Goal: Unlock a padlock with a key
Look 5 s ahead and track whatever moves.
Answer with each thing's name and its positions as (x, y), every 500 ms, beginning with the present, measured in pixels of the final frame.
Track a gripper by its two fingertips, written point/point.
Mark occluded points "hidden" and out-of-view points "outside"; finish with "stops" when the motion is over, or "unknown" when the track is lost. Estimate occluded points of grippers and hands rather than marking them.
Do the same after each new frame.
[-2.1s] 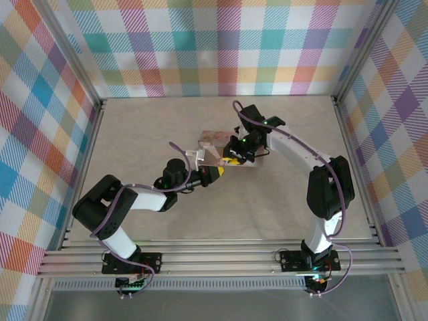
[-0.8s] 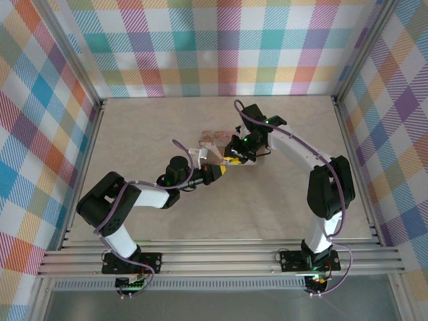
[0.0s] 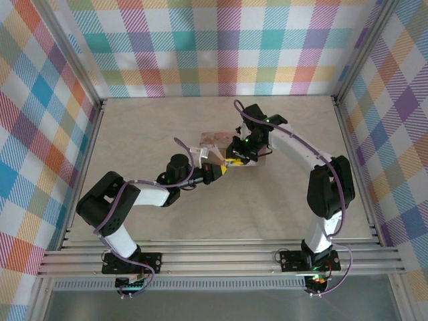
pink illustrated tin box: (233, 149) (233, 148) (233, 146) (232, 144) (233, 142) stops
robot's right gripper: (228, 160)/(232, 161) (228, 158)/(232, 160) (229, 160)/(233, 162) (227, 166)/(230, 167) (224, 167)/(228, 168) (222, 164)/(230, 166) (220, 165)/(232, 169) (225, 166)/(237, 171) (224, 163)/(235, 168) (224, 163)/(231, 166) (225, 163)/(229, 165)

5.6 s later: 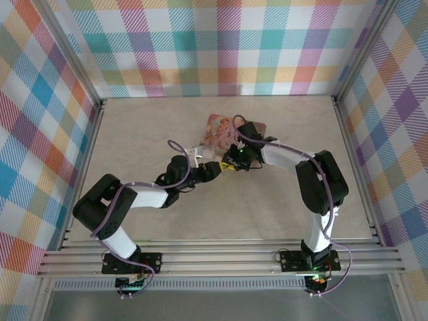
pink illustrated tin box: (233, 140) (233, 140) (233, 140) (234, 140) (235, 140) (237, 142) (237, 146) (236, 148) stops
small blue padlock: (226, 167) (226, 167) (226, 166) (226, 165) (228, 165) (231, 168) (231, 172) stops
small silver key: (224, 172) (223, 170) (223, 169) (223, 168) (224, 169) (228, 172) (228, 177) (227, 180) stops
robot's left gripper: (215, 164)/(221, 163) (216, 168)/(219, 165) (219, 164)/(222, 162) (222, 163)/(224, 162) (224, 163)/(224, 163) (229, 169)/(229, 169) (228, 175)/(228, 175) stops
robot's right gripper: (225, 162)/(228, 164) (225, 160)/(229, 163) (225, 160)/(229, 163) (226, 160)/(229, 162) (226, 160)/(229, 163) (229, 165)/(232, 168) (229, 169)/(235, 173) (227, 169)/(237, 176) (228, 171)/(236, 177) (228, 170)/(235, 176) (231, 173)/(233, 175)

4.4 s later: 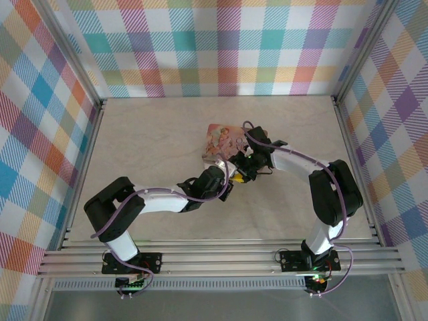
pink illustrated tin box: (235, 149) (235, 149) (235, 149) (235, 149) (236, 149) (239, 148) (247, 146) (241, 141) (237, 143) (233, 150) (240, 149)
small blue padlock: (231, 175) (231, 175) (232, 175) (232, 175) (232, 175) (234, 176) (238, 172) (226, 167) (226, 170) (235, 178) (240, 176)
small silver key: (228, 181) (228, 181) (228, 181) (229, 181) (229, 181) (230, 181) (235, 177) (222, 172) (223, 175) (232, 184) (237, 182)
robot's left gripper: (230, 177)/(230, 177) (228, 176)/(228, 176) (228, 177)/(228, 177) (228, 176)/(228, 176) (225, 175)/(229, 178) (212, 177)/(220, 180) (206, 178)/(214, 180) (199, 179)/(207, 180) (175, 184)/(184, 184) (177, 184)/(185, 184) (180, 184)/(188, 183)
robot's right gripper: (227, 170)/(235, 176) (230, 173)/(233, 175) (228, 171)/(235, 176) (231, 173)/(233, 174) (234, 175)/(235, 175) (238, 173)/(238, 173) (243, 169)/(243, 169) (232, 160)/(232, 160) (210, 174)/(211, 174) (235, 180)/(235, 180) (244, 174)/(244, 174)

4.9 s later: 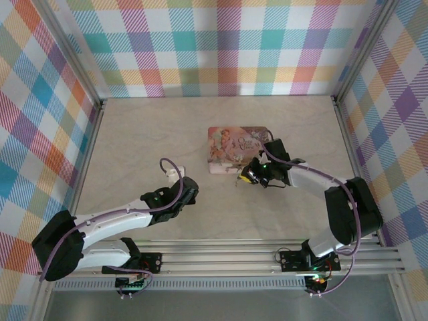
pink illustrated tin box: (239, 149) (243, 150) (244, 149) (244, 146) (243, 143) stops
small blue padlock: (239, 177) (245, 177) (248, 175) (250, 170) (254, 163) (258, 163) (269, 178) (290, 188) (301, 186) stops
small silver key: (236, 183) (241, 182) (242, 179) (244, 173) (248, 166) (254, 166) (266, 183) (288, 195) (300, 193) (303, 194) (304, 194)
robot's left gripper: (180, 184)/(188, 183) (191, 173)/(200, 173) (194, 149)/(201, 147) (184, 153)/(191, 151) (181, 156)/(189, 154) (174, 156)/(183, 154) (174, 165)/(184, 162) (190, 163)/(201, 161) (198, 165)/(209, 163) (187, 161)/(210, 162) (142, 132)/(171, 134)
robot's right gripper: (243, 175)/(243, 175) (249, 175)/(250, 175) (251, 173)/(251, 173) (252, 165)/(252, 166) (253, 162)/(253, 162) (261, 158)/(261, 159) (268, 178)/(269, 178) (292, 185)/(292, 185) (304, 185)/(308, 185) (299, 179)/(316, 177) (292, 151)/(317, 153)

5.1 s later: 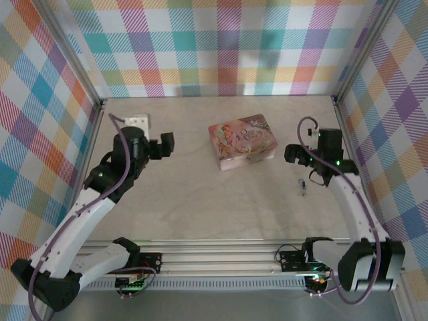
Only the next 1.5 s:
robot's left gripper: (135, 131)/(164, 132) (125, 167)/(152, 167) (127, 172)/(151, 170) (135, 159)/(158, 159)
robot's right gripper: (293, 151)/(318, 152) (291, 167)/(315, 168) (289, 164)/(313, 164) (286, 153)/(309, 153)

